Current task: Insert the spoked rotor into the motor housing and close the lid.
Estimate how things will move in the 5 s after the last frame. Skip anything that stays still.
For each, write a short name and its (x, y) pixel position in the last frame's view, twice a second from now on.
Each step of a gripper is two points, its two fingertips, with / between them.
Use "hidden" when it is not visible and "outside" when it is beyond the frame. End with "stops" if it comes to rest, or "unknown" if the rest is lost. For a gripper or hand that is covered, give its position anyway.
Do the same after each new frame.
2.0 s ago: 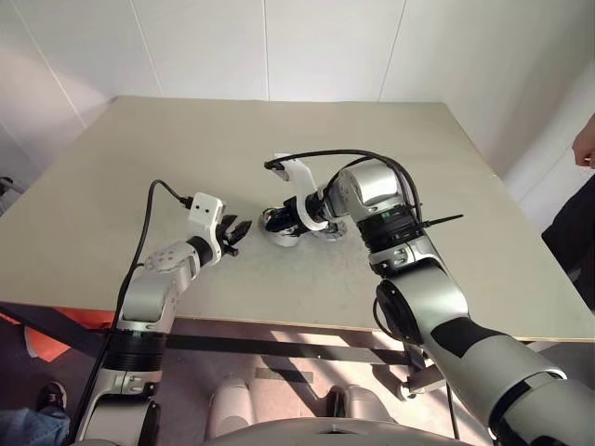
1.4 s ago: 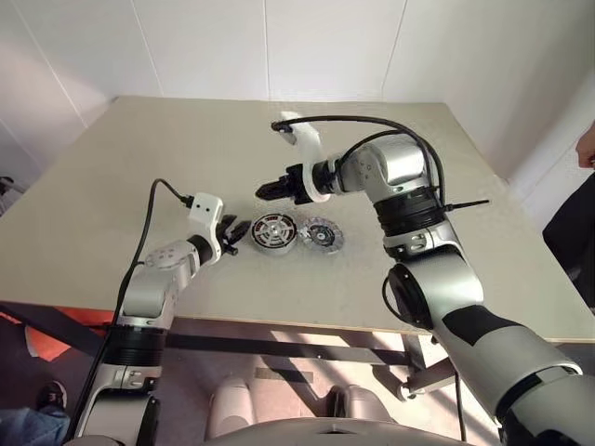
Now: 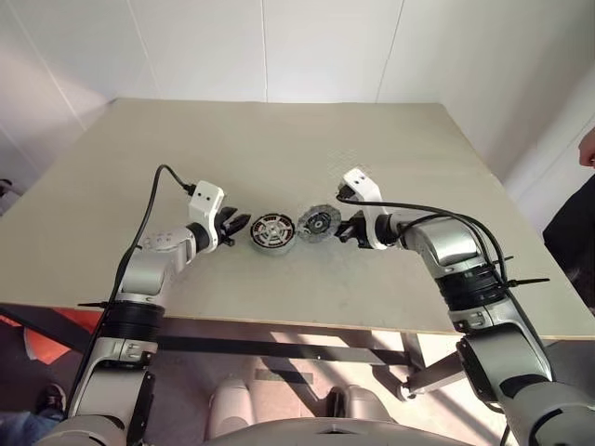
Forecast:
round silver lid: (319, 223) (292, 212) (272, 224) (272, 227) stops
left gripper: (251, 215)/(237, 208) (251, 216)/(238, 209) (241, 212)/(228, 206) (242, 211)/(228, 205) (243, 211)/(229, 204) (243, 211)/(229, 204) (243, 212)/(229, 205) (236, 211)/(222, 205) stops
right gripper: (334, 234)/(337, 228) (288, 204)/(294, 201) (271, 226)/(278, 220) (269, 218)/(275, 212) (262, 220)/(273, 206) (255, 238)/(274, 215) (256, 235)/(275, 213) stops

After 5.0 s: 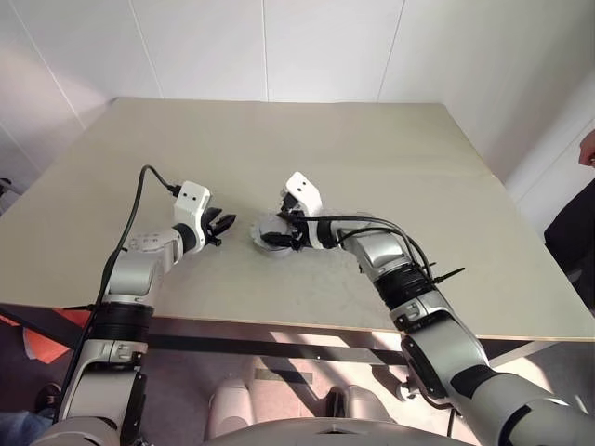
left gripper: (236, 215)/(222, 209) (237, 216)/(223, 210) (236, 217)/(223, 212) (238, 217)/(224, 212) (240, 218)/(227, 213) (251, 220)/(241, 217) (262, 222)/(256, 221) stops
right gripper: (260, 236)/(277, 215) (260, 237)/(277, 215) (261, 237)/(278, 215) (262, 237)/(278, 215) (263, 238)/(278, 215) (263, 238)/(278, 215) (263, 238)/(279, 215) (263, 238)/(282, 215) (273, 232)/(290, 215) (292, 218)/(304, 215) (297, 220)/(319, 231)

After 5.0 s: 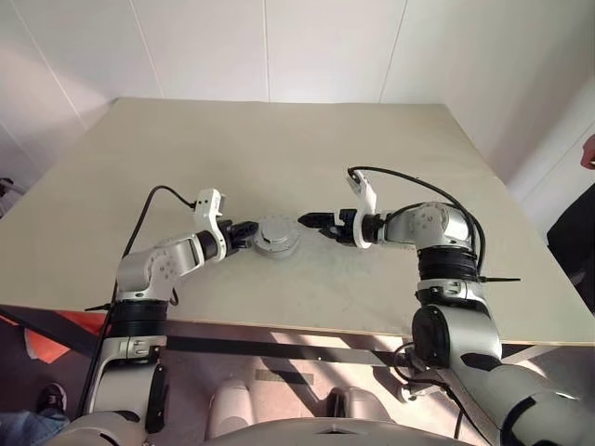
round silver motor housing: (277, 238) (275, 238) (271, 233) (271, 230) (272, 214) (256, 177) (248, 179) (245, 181) (245, 186) (194, 190) (161, 221)
round silver lid: (277, 232) (274, 232) (270, 229) (270, 225) (271, 209) (255, 170) (247, 172) (244, 175) (244, 179) (192, 186) (159, 216)
left gripper: (258, 223)/(253, 222) (258, 224)/(252, 222) (252, 225)/(246, 224) (247, 221)/(242, 220) (235, 207)/(230, 209) (225, 180)/(219, 191) (230, 164)/(228, 185) (252, 161)/(244, 183) (250, 168)/(244, 184) (196, 174)/(195, 192) (140, 203)/(142, 223)
right gripper: (297, 220)/(319, 231) (277, 223)/(297, 240) (264, 216)/(284, 237) (268, 216)/(283, 233) (272, 202)/(283, 220) (261, 164)/(269, 187) (252, 167)/(261, 188) (249, 169)/(260, 191) (254, 161)/(271, 189) (274, 154)/(291, 177) (267, 164)/(285, 185)

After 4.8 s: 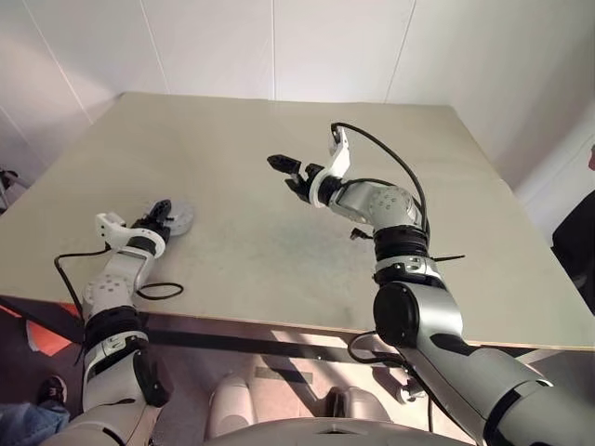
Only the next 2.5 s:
round silver motor housing: (170, 217) (147, 226) (172, 215) (155, 223) stops
round silver lid: (168, 213) (146, 220) (171, 210) (154, 218) stops
left gripper: (169, 200)/(171, 218) (96, 208)/(99, 230) (172, 149)/(144, 151) (266, 234)/(244, 218) (260, 225)/(238, 210) (258, 218)/(235, 205)
right gripper: (267, 159)/(285, 180) (268, 171)/(285, 191) (284, 169)/(309, 160) (331, 220)/(351, 197) (320, 217)/(341, 194) (314, 208)/(336, 188)

